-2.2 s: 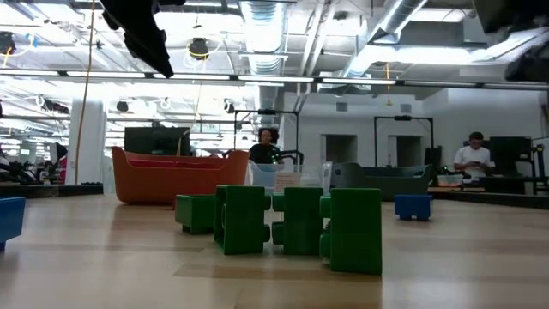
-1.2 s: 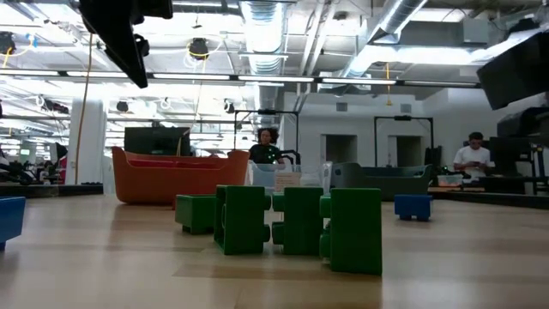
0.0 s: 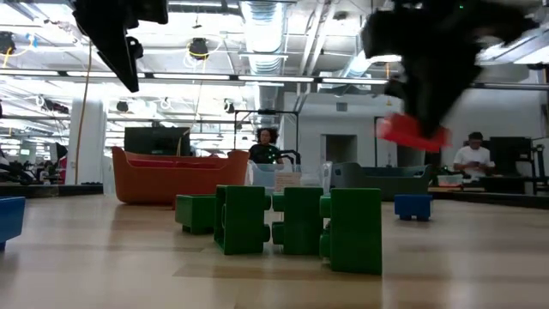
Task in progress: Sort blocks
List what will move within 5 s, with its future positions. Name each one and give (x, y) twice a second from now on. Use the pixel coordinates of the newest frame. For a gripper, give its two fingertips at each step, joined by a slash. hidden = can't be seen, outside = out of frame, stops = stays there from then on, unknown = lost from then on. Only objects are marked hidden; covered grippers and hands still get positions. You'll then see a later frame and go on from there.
red toy brick: (413, 133) (328, 132) (305, 158) (307, 174) (311, 180) stops
robot's left gripper: (137, 90)/(131, 77) (152, 86)/(155, 74) (149, 88)/(157, 74) (149, 87)/(156, 74) (150, 87)/(155, 74) (151, 87)/(154, 74) (150, 87)/(152, 73) (150, 86)/(150, 73) (147, 87)/(146, 72) (142, 88)/(144, 73) (146, 89)/(153, 76)
robot's right gripper: (422, 140)/(411, 144) (315, 129)/(318, 131) (299, 164)/(303, 164) (308, 156)/(315, 156) (333, 80)/(332, 91) (506, 98)/(486, 119) outside outside outside outside (363, 158)/(367, 161)

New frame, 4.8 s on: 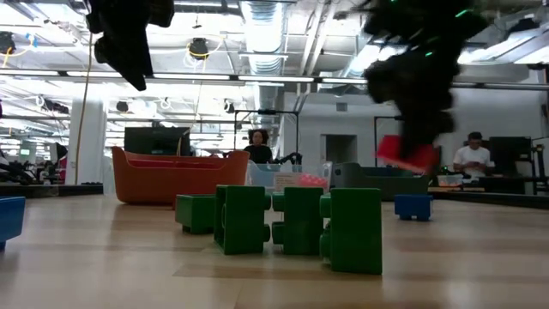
red toy brick: (407, 154) (330, 148) (297, 151) (291, 173) (280, 188) stops
blue toy brick: (413, 207) (413, 207) (413, 207) (413, 207) (413, 207) (413, 207) (413, 207) (411, 207) (407, 208) (406, 209) (399, 207)
robot's left gripper: (145, 88)/(150, 75) (145, 89)/(155, 77) (144, 90)/(155, 77) (145, 90)/(156, 77) (146, 89)/(155, 76) (153, 87)/(162, 74) stops
robot's right gripper: (402, 160)/(405, 163) (325, 155)/(328, 157) (297, 158)/(301, 160) (290, 161)/(299, 164) (292, 100)/(298, 108) (370, 106)/(357, 121) (441, 148)/(401, 154) (436, 183)/(396, 183) (432, 206)/(393, 202) (420, 200)/(379, 197) (417, 207)/(391, 205)

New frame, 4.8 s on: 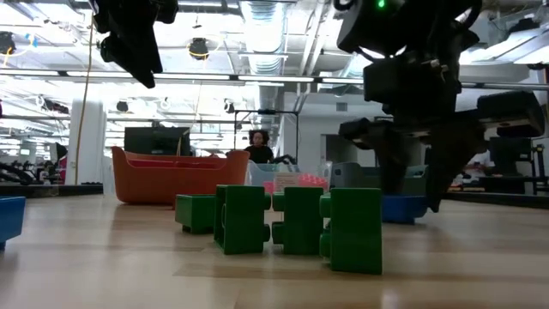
blue toy brick: (403, 209) (394, 204) (385, 174) (377, 144) hidden hidden hidden hidden hidden hidden hidden
robot's left gripper: (154, 86)/(160, 73) (153, 86)/(159, 73) (153, 86)/(159, 73) (152, 85)/(158, 70) (147, 84)/(154, 66) (148, 79)/(142, 58) (162, 50)/(142, 21) (158, 30)/outside (181, 90)/(185, 44) (193, 159)/(195, 147) (217, 174)/(214, 164)
robot's right gripper: (427, 209)/(388, 205) (407, 204)/(391, 204) (379, 177)/(374, 177) (380, 145)/(384, 146) (389, 179)/(398, 179) (374, 122)/(389, 128) (361, 70)/(379, 86) (404, 54)/(410, 73) (402, 54)/(406, 69) (402, 49)/(405, 66) (402, 49)/(404, 66)

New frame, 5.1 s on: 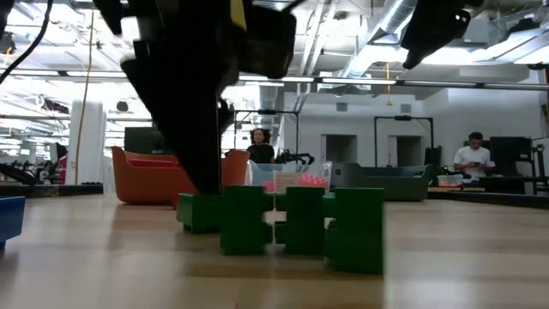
small green toy brick: (202, 212) (200, 203) (212, 146) (191, 60) (164, 101) (152, 142) (155, 148) (168, 125) (178, 107) (178, 100) (173, 92)
robot's left gripper: (214, 190)/(210, 182) (204, 205)/(203, 207) (220, 146)/(225, 139) (194, 56)/(197, 48) (160, 103)/(166, 103) (154, 138)/(161, 138) (145, 153)/(160, 152) (178, 120)/(193, 108) (174, 110)/(192, 98) (187, 101)/(204, 86) (174, 95)/(193, 82)
robot's right gripper: (402, 49)/(404, 66) (402, 49)/(405, 66) (401, 48)/(404, 65) (356, 22)/(364, 47) (352, 7)/(361, 38) (356, 0)/(367, 35) (342, 18)/(357, 47) (291, 6)/(305, 34) (221, 71)/(237, 87) (190, 80)/(207, 93) (183, 83)/(199, 97)

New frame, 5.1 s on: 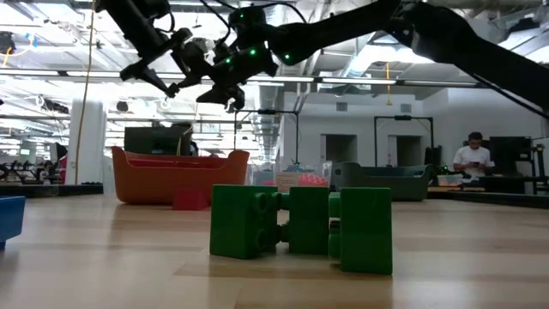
small green toy brick: (172, 90) (178, 79) (174, 81) hidden hidden hidden hidden hidden hidden hidden hidden
green toy brick: (306, 221) (306, 221) (306, 221) (306, 221) (306, 221) (306, 221) (306, 221) (306, 221) (306, 221) (310, 215) (297, 209)
long green toy brick: (362, 231) (362, 231) (362, 231) (362, 231) (362, 231) (362, 231) (362, 231) (362, 231) (362, 231) (360, 230) (334, 219)
robot's left gripper: (170, 93)/(189, 80) (177, 82)/(194, 66) (181, 79)/(198, 62) (158, 78)/(178, 64) (156, 77)/(174, 61) (146, 49)/(153, 20) (137, 54)/(143, 25) (125, 75)/(137, 56) (113, 78)/(130, 61) (111, 78)/(128, 62) (104, 78)/(121, 62)
robot's right gripper: (182, 84)/(198, 97) (173, 69)/(188, 84) (182, 70)/(197, 84) (186, 84)/(203, 96) (192, 98)/(209, 109) (268, 75)/(277, 86) outside outside/(332, 12) (429, 98)/(297, 95) (416, 250)/(307, 228) (364, 231)/(343, 228)

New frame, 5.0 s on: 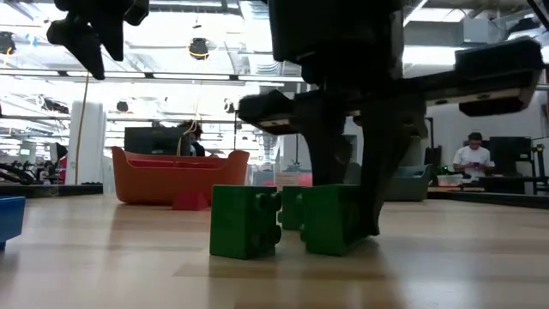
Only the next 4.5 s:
long green toy brick: (334, 219) (289, 118) (244, 38) (229, 22) (214, 7) (194, 59) (171, 111) (140, 154) hidden hidden
robot's left gripper: (104, 78)/(121, 62) (112, 77)/(122, 60) (207, 17)/outside (225, 18)/outside (229, 17)/(230, 4) (223, 28)/(223, 20) (168, 112)/(172, 111) (135, 154)/(140, 156) (136, 141)/(146, 144) (151, 76)/(154, 64)
robot's right gripper: (364, 231)/(343, 228) (305, 136)/(296, 138) (251, 49)/(253, 55) (232, 20)/(235, 28) (230, 18)/(234, 27) (244, 37)/(250, 51) (248, 46)/(263, 65) (249, 22)/(268, 47) (280, 27)/(297, 51) (269, 28)/(276, 49)

